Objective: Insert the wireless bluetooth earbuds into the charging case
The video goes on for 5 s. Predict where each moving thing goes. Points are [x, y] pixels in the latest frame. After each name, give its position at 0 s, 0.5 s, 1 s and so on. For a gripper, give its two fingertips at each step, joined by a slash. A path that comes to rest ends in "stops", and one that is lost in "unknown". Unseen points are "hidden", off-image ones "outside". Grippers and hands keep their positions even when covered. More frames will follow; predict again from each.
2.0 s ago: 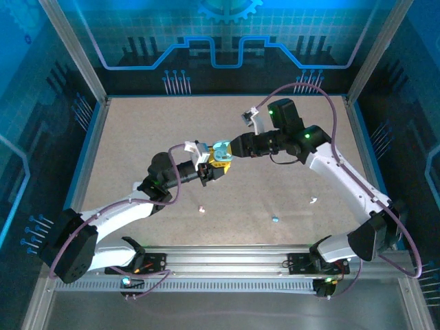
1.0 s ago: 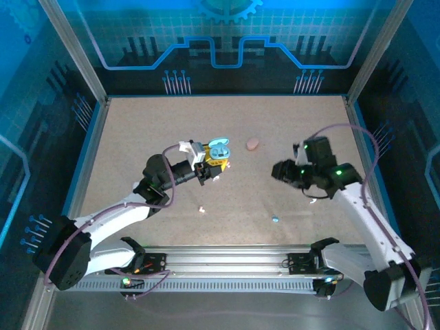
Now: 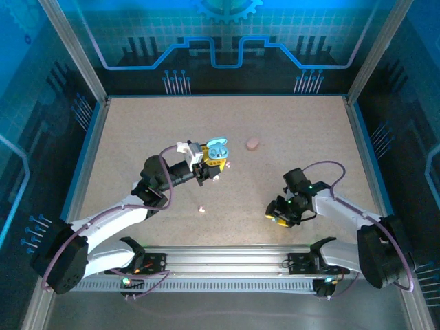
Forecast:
blue earbud: [275, 219] [272, 218] [268, 216] [267, 217] [267, 217] [267, 217] [266, 216] [265, 216] [266, 217] [266, 217] [259, 199]
robot's right gripper: [268, 216]/[277, 221] [267, 213]/[275, 218] [266, 212]/[272, 216] [260, 205]/[267, 209] [264, 209]/[273, 213] [261, 213]/[269, 216] [260, 210]/[267, 212] [258, 211]/[265, 211] [261, 214]/[267, 214] [263, 214]/[267, 214] [257, 201]/[260, 201]

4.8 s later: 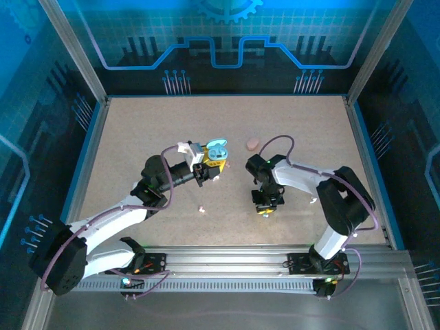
blue charging case: [217, 150] [224, 152] [230, 152] [234, 152] stops
blue earbud: [265, 214] [251, 176] [240, 158] [235, 156] [236, 155] [239, 155] stops
blue earbud: [214, 153] [221, 155] [227, 155] [231, 156] stops
robot's left gripper: [219, 151]/[224, 159] [222, 151]/[228, 158] [233, 154]/[239, 162] [238, 153]/[243, 161] stops
robot's right gripper: [262, 212]/[265, 211] [250, 168]/[252, 169] [239, 151]/[241, 152] [233, 149]/[235, 151] [233, 148]/[235, 150] [231, 150]/[234, 151] [231, 151]/[235, 152] [232, 150]/[238, 152] [235, 147]/[241, 149] [249, 132]/[257, 135] [239, 134]/[247, 138]

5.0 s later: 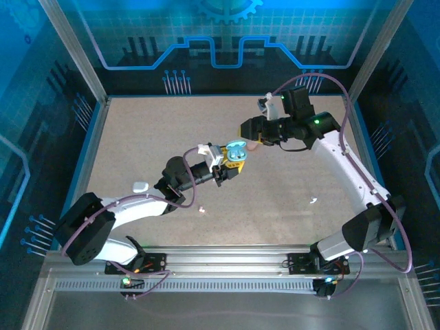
blue charging case: [236, 151] [237, 152] [237, 153] [237, 153] [246, 144] [257, 151] [267, 162] stops
robot's left gripper: [238, 152]/[243, 160] [238, 152]/[243, 161] [239, 151]/[244, 160] [239, 151]/[244, 161] [229, 151]/[239, 167] [204, 146]/[224, 163] [194, 148]/[215, 159] [194, 147]/[215, 158] [193, 148]/[215, 158] [193, 148]/[214, 159] [187, 148]/[210, 156]
robot's right gripper: [239, 134]/[247, 137] [240, 145]/[248, 148] [238, 152]/[243, 157] [239, 153]/[240, 155] [247, 144]/[249, 147] [254, 154]/[258, 157] [267, 160]/[271, 162] [266, 161]/[270, 165] [267, 161]/[274, 167] [268, 158]/[278, 163] [257, 145]/[268, 149]

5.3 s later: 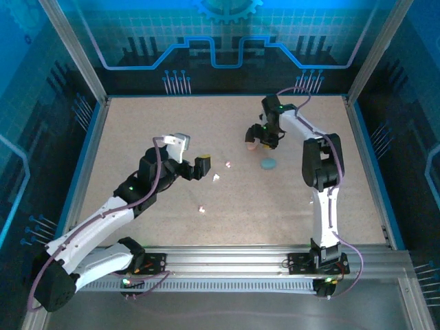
pink charging case: [252, 144] [252, 144] [251, 145] [246, 151] [246, 152] [246, 153] hidden hidden hidden [249, 132] [246, 140]
robot's left gripper: [185, 147]/[208, 156] [185, 147]/[208, 155] [185, 147]/[207, 155] [186, 147]/[208, 156] [186, 147]/[208, 156] [185, 148]/[208, 156] [185, 148]/[208, 156] [185, 148]/[208, 156] [186, 145]/[207, 149] [215, 134]/[227, 135] [233, 140]/[241, 141]
robot's right gripper: [249, 143]/[263, 147] [244, 136]/[257, 139] [242, 137]/[253, 140] [240, 147]/[252, 150] [241, 146]/[255, 143] [240, 157]/[250, 147] [243, 158]/[249, 150] [244, 158]/[250, 152] [245, 150]/[249, 146] [243, 145]/[247, 138] [238, 149]/[242, 142]

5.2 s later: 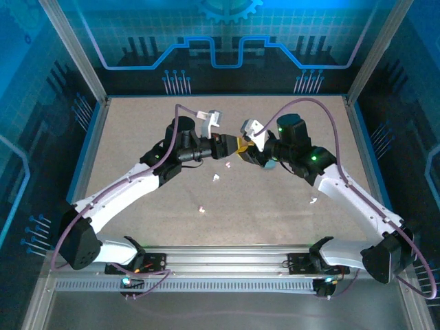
pink charging case: [245, 144] [240, 141] [239, 137] [239, 137] [239, 137] [234, 145] [232, 151] stops
robot's left gripper: [236, 140]/[241, 141] [235, 139]/[238, 139] [236, 136]/[238, 135] [236, 136]/[238, 135] [235, 136]/[238, 135] [224, 145]/[231, 158] [229, 151]/[233, 164] stops
robot's right gripper: [238, 149]/[242, 142] [242, 157]/[249, 143] [239, 149]/[245, 135] [239, 146]/[246, 132] [241, 144]/[245, 135] [238, 151]/[238, 142] [237, 159]/[236, 151] [237, 160]/[236, 152] [237, 161]/[236, 153] [237, 162]/[236, 151] [237, 157]/[237, 145]

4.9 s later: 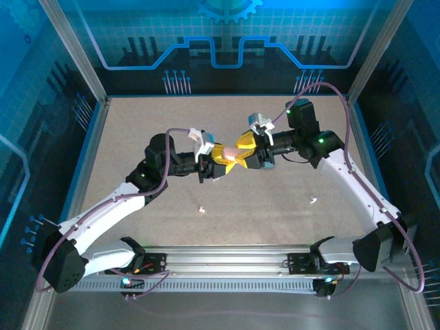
robot's right gripper: [237, 158]/[237, 146] [238, 148]/[239, 136] [237, 149]/[238, 140] [236, 147]/[236, 145] [235, 147]/[235, 144] [235, 147]/[235, 144] [235, 147]/[235, 144] [235, 147]/[235, 144] [235, 147]/[235, 144] [235, 148]/[235, 144] [234, 151]/[236, 139]

